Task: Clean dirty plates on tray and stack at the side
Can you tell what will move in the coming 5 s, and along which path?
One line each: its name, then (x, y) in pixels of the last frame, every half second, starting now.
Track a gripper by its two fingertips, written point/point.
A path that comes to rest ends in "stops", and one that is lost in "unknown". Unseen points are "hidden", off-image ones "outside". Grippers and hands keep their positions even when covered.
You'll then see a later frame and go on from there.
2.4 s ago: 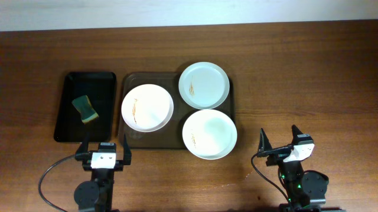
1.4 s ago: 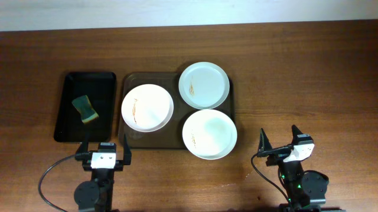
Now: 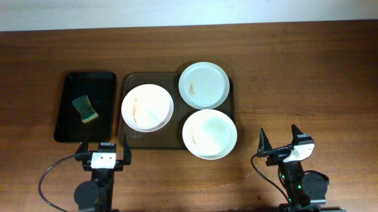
pale pink plate: (147, 108) (147, 108) (147, 108) (147, 108) (147, 108) (147, 108) (147, 108) (147, 108) (149, 108) (153, 108) (156, 106)
green and yellow sponge: (85, 110) (85, 110) hidden hidden (85, 110) (85, 110) (85, 110) (85, 110) (89, 106) (100, 97) (133, 90)
robot's left gripper: (88, 134)/(122, 135) (84, 121)/(121, 125) (91, 77)/(125, 86) (108, 70)/(135, 75) (85, 80)/(115, 73) (59, 93)/(90, 80) (61, 96)/(90, 83) (72, 103)/(93, 94) (78, 112)/(90, 107) (94, 101)/(94, 101) (138, 88)/(138, 88)
robot's right gripper: (262, 129)/(292, 125) (264, 127)/(295, 121) (268, 110)/(301, 104) (250, 81)/(276, 77) (191, 86)/(211, 86) (168, 105)/(179, 105) (169, 105)/(175, 105) (171, 105)/(172, 105) (171, 105)/(172, 105) (175, 108)/(175, 108) (180, 107)/(180, 107)

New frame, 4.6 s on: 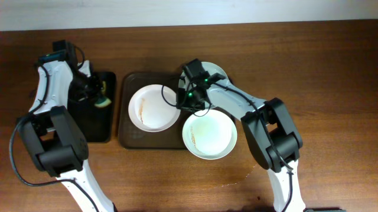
pale pink plate: (154, 108) (156, 106) (157, 111) (157, 109) (157, 106) (157, 105) (149, 110) (167, 90) (169, 79) (180, 82) (251, 90)
green and yellow sponge: (102, 95) (141, 88) (145, 112) (152, 103) (160, 94) (134, 78) (116, 81) (112, 84) (112, 85) (115, 85) (131, 82)
robot's left gripper: (101, 96)/(101, 96) (141, 89)/(141, 89) (148, 115)/(148, 115) (152, 105)/(152, 105) (157, 93)/(157, 93) (126, 69)/(126, 69) (115, 82)/(115, 82) (112, 84)/(112, 84) (111, 85)/(111, 85) (111, 85)/(111, 85) (138, 81)/(138, 81)
robot's right gripper: (178, 108)/(178, 108) (180, 107)/(180, 107) (180, 107)/(180, 107) (180, 106)/(180, 106) (180, 106)/(180, 106) (177, 106)/(182, 107) (174, 108)/(174, 108) (193, 84)/(193, 84) (186, 80)/(186, 80) (191, 82)/(191, 82) (295, 80)/(295, 80)

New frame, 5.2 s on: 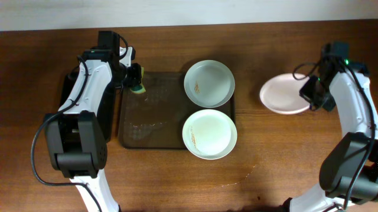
pale pink plate: (286, 94) (289, 102) stops
greenish white plate: (210, 134) (210, 134) (203, 133) (195, 131) (185, 129) (173, 124) (167, 117) (168, 113) (168, 113) (167, 111) (167, 114)
green and yellow sponge: (138, 81) (138, 81) (138, 81) (138, 82) (137, 83) (132, 84) (138, 92) (153, 107) (157, 113) (159, 100) (163, 107)
robot's left gripper: (139, 81)/(139, 81) (139, 81)/(139, 81) (138, 82)/(138, 82) (138, 82)/(138, 82) (137, 85)/(137, 85) (128, 80)/(128, 80) (139, 91)/(139, 91) (155, 102)/(155, 102) (161, 128)/(161, 128) (153, 93)/(153, 93) (161, 108)/(161, 108)
robot's right gripper: (313, 102)/(313, 102) (292, 98)/(303, 106) (230, 129)/(243, 133) (234, 140)/(234, 140) (205, 131)/(205, 131) (190, 118)/(198, 121) (192, 119)/(192, 119) stops

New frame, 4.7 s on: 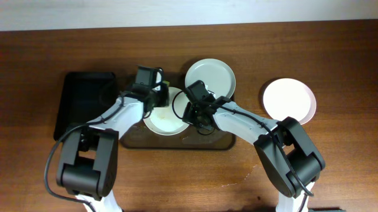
greenish white plate: (168, 111) (167, 117) (167, 114) (167, 113) (166, 116) (167, 115) (177, 96) (196, 86) (217, 77) (289, 92) (288, 100)
green and yellow sponge: (164, 94) (162, 117) (159, 108) (155, 98) (143, 84) (133, 73) (131, 73) stops
robot's left gripper: (162, 95)/(162, 95) (165, 119)/(165, 119) (165, 103)/(165, 103) (154, 110)/(154, 110) (135, 70)/(135, 70) (132, 73)/(132, 73) (131, 73)/(131, 73) stops
robot's right gripper: (192, 119)/(192, 119) (192, 120)/(192, 120) (191, 119)/(192, 119) (191, 120)/(191, 120) (187, 120)/(191, 122) (195, 118)/(195, 118) (203, 97)/(203, 97) (194, 89)/(194, 89) (230, 81)/(231, 81) (318, 101)/(318, 101) (277, 82)/(294, 94)

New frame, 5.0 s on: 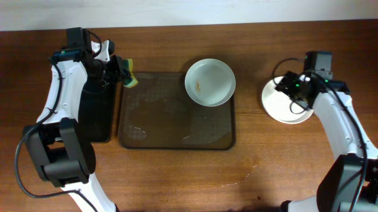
pale blue plate: (210, 82) (210, 82) (191, 105) (181, 118) (179, 119) (170, 113) (167, 111) (165, 106) stops
green and yellow sponge: (129, 74) (129, 74) (129, 74) (129, 74) (129, 74) (129, 74) (128, 74) (139, 82) (155, 100) (165, 107) (164, 106)
robot's left gripper: (129, 74)/(129, 74) (129, 74)/(129, 74) (129, 74)/(129, 74) (129, 73)/(129, 73) (129, 73)/(129, 73) (128, 74)/(128, 74) (128, 74)/(128, 74) (134, 79)/(134, 79) (155, 101)/(155, 101) (163, 100)/(163, 100) (156, 102)/(156, 102)
robot's right gripper: (277, 82)/(294, 94) (222, 99)/(230, 103) (211, 117)/(214, 119) (194, 96)/(208, 92) (194, 106)/(199, 103) (195, 114)/(195, 114) (189, 104)/(192, 104) (189, 106)/(189, 106) stops

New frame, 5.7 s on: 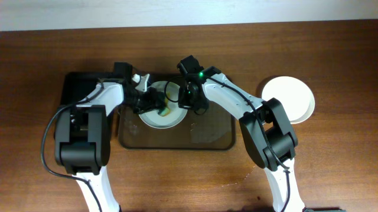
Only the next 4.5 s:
pale blue plate: (163, 105) (164, 104) (164, 104) (190, 94) (216, 85) (204, 69) (236, 90) (289, 95) (286, 100) (286, 100)
green and yellow sponge: (163, 104) (160, 98) (158, 92) (155, 85) (152, 77) (155, 79) (155, 79) (143, 83) (106, 94) (105, 94)
robot's left gripper: (163, 106)/(163, 106) (147, 110)/(147, 110) (158, 92)/(158, 92) (144, 70)/(144, 70) (152, 77)/(152, 77) (156, 78)/(156, 78) (156, 78)/(156, 78) (151, 82)/(151, 82) (93, 90)/(98, 88) (81, 54)/(111, 43)
robot's right gripper: (187, 107)/(188, 107) (187, 107)/(188, 107) (189, 107)/(189, 107) (192, 107)/(192, 107) (241, 77)/(241, 77) (220, 72)/(220, 72) (260, 80)/(260, 80) (312, 110)/(313, 111) (278, 92)/(296, 104) (283, 81)/(308, 90)

